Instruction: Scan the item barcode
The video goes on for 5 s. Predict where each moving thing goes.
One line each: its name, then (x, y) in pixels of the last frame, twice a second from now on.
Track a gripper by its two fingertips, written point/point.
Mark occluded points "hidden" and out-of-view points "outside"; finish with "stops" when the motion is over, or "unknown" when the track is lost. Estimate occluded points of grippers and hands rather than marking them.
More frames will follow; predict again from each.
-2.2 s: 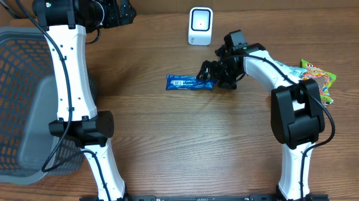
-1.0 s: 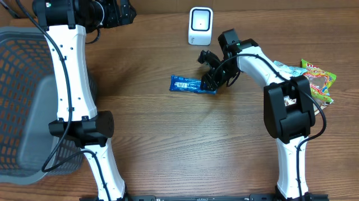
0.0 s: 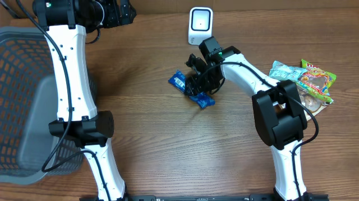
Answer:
blue snack bar: (192, 89) (192, 89) (202, 84) (199, 69) (197, 54) (194, 40) (197, 19) (216, 2) (222, 3) (215, 5) (209, 6)
robot's right gripper: (187, 95)/(199, 90) (195, 94)/(199, 93) (204, 83)/(205, 83) (215, 48)/(216, 48) (206, 43)/(206, 43) (203, 45)/(203, 45) (208, 37)/(208, 37) outside (221, 3)/(221, 3) (211, 3)/(211, 3) (215, 6)/(215, 6)

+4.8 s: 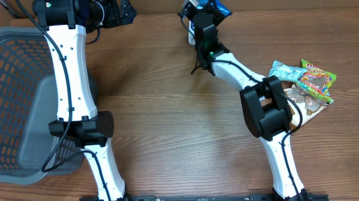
blue snack bar: (210, 6) (209, 7) (209, 8) (208, 11) (225, 18) (287, 58) (305, 88) (308, 89) stops
robot's right gripper: (214, 3)/(214, 3) (213, 6)/(213, 6) (214, 5)/(214, 5) (213, 8)/(213, 8) (225, 13)/(225, 13) (310, 74)/(310, 74) (294, 66)/(323, 75) (329, 84)/outside (326, 99)/outside (282, 107)/(318, 104) (264, 115)/(295, 109)

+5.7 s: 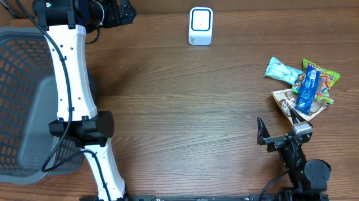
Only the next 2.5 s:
robot's left gripper: (105, 21)/(133, 14) (125, 60)/(153, 55) (98, 85)/(133, 86) (88, 114)/(120, 111) (97, 118)/(128, 117) (97, 118)/(128, 117)

